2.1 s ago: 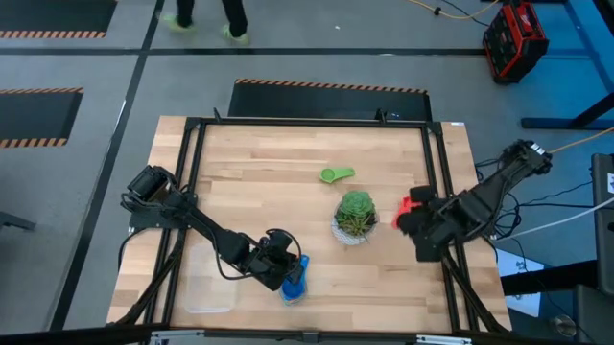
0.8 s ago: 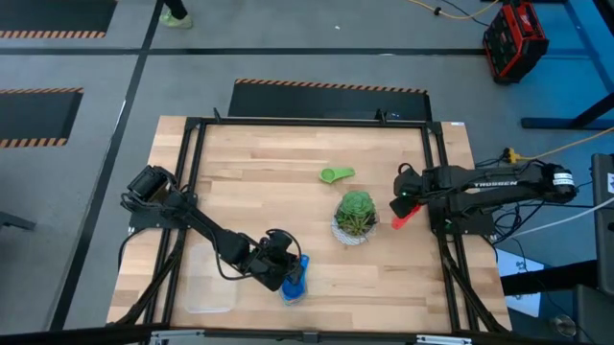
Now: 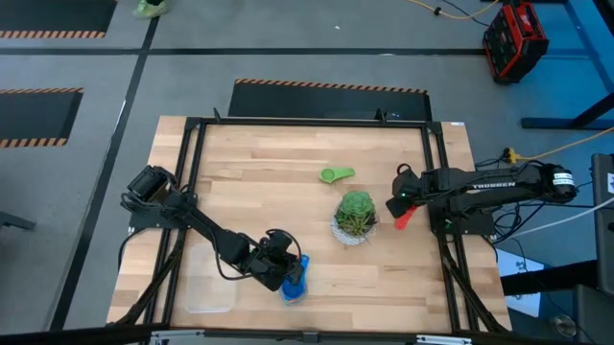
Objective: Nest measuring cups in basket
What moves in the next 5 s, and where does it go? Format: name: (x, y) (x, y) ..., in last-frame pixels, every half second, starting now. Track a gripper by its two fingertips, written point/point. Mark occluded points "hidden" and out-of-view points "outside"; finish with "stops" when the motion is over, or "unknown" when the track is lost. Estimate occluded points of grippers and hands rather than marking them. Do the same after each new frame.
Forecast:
red measuring cup: (408, 209) (408, 209) (411, 206) (411, 203) (409, 191) (396, 175) (380, 191) (365, 228) (350, 264) (343, 280) (342, 281)
robot's left gripper: (298, 257)/(302, 261) (298, 258)/(302, 261) (298, 258)/(302, 261) (298, 258)/(302, 261) (299, 258)/(302, 261) (299, 260)/(302, 264) (305, 272)/(307, 276) (317, 280)/(317, 286) stops
robot's right gripper: (400, 201)/(405, 197) (399, 201)/(404, 198) (401, 201)/(404, 200) (403, 200)/(403, 200) (397, 188)/(397, 188) (385, 169)/(386, 169) (369, 199)/(369, 198) (355, 252)/(355, 251) (346, 287)/(345, 286) (340, 291)/(340, 291) (339, 292)/(339, 291)

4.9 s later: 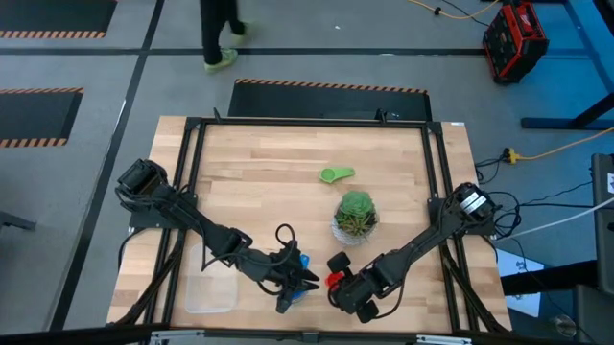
robot's left gripper: (320, 281)/(319, 287) (320, 281)/(319, 287) (320, 278)/(320, 285) (325, 267)/(325, 273) (332, 255)/(333, 261) (356, 276)/(357, 284) (356, 285)/(356, 292) (345, 274)/(346, 281) (344, 272)/(344, 278) (340, 275)/(341, 281) (336, 274)/(337, 280)
robot's right gripper: (339, 292)/(339, 291) (342, 296)/(339, 292) (345, 299)/(340, 289) (366, 292)/(362, 280) (385, 265)/(383, 253) (387, 258)/(386, 247) (387, 260)/(386, 249) stops

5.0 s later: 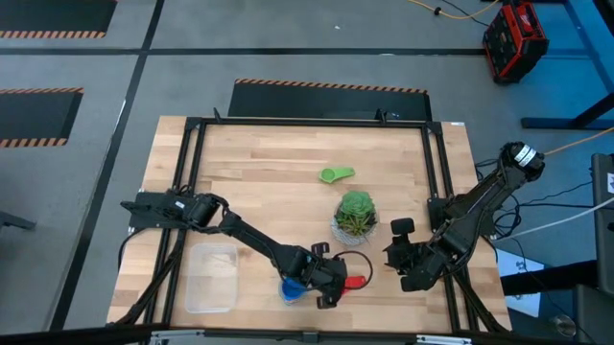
red measuring cup: (343, 286) (342, 285) (345, 288) (352, 296) (327, 293) (307, 285) (297, 280) stops
robot's left gripper: (336, 274)/(337, 280) (331, 274)/(332, 278) (334, 277)/(334, 277) (347, 291)/(347, 292) (314, 284)/(314, 284) (287, 278)/(288, 278) (277, 276)/(278, 276) (279, 278)/(280, 278) (284, 278)/(284, 278) stops

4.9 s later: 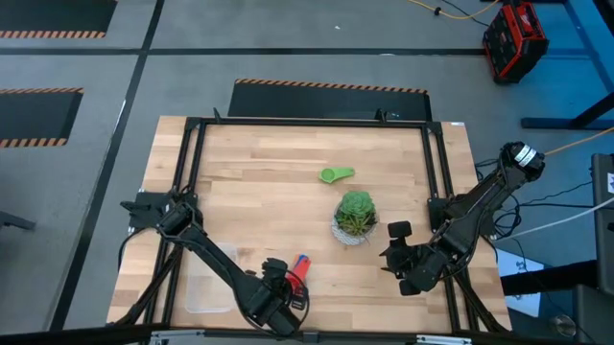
robot's left gripper: (282, 281)/(284, 281) (285, 283)/(287, 284) (284, 284)/(286, 284) (284, 279)/(290, 282) (299, 272)/(305, 276) (317, 213)/(321, 220) (326, 162)/(328, 169) (329, 154)/(331, 160) (325, 163)/(327, 168) (326, 167)/(327, 172) (323, 169)/(325, 174)
robot's right gripper: (382, 268)/(380, 256) (382, 268)/(380, 256) (382, 268)/(380, 256) (382, 268)/(380, 256) (382, 268)/(380, 256) (385, 272)/(383, 260) (391, 245)/(389, 234) (396, 226)/(396, 214) (396, 212)/(396, 200) stops

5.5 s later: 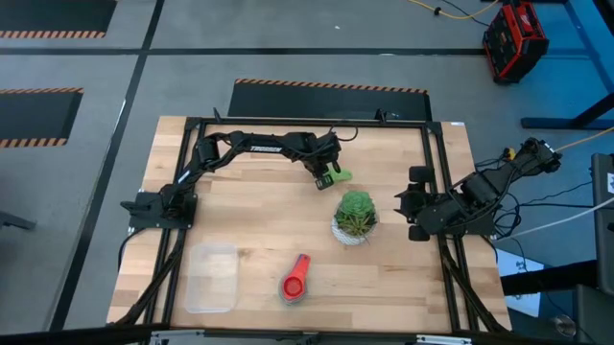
green measuring cup: (334, 175) (331, 167) (322, 157) (311, 186) (302, 247) (295, 272) stops
robot's left gripper: (324, 171)/(324, 172) (323, 166)/(323, 166) (308, 144)/(308, 144) (298, 182)/(298, 182) (289, 251)/(289, 251) (284, 283)/(284, 283) (285, 282)/(286, 282) stops
robot's right gripper: (395, 209)/(396, 197) (409, 195)/(410, 183) (397, 199)/(397, 187) (389, 213)/(388, 200) (389, 217)/(387, 205) stops

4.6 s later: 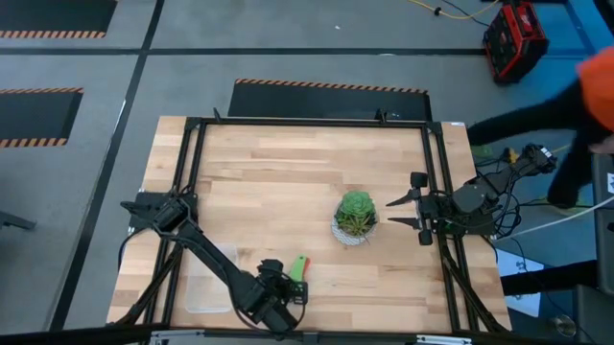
robot's left gripper: (284, 284)/(290, 285) (283, 285)/(289, 285) (282, 284)/(288, 285) (279, 284)/(285, 285) (286, 268)/(291, 271) (282, 263)/(293, 271) (280, 260)/(294, 272) (289, 251)/(303, 264) (269, 217)/(281, 232) (243, 192)/(256, 206) (267, 234)/(274, 239)

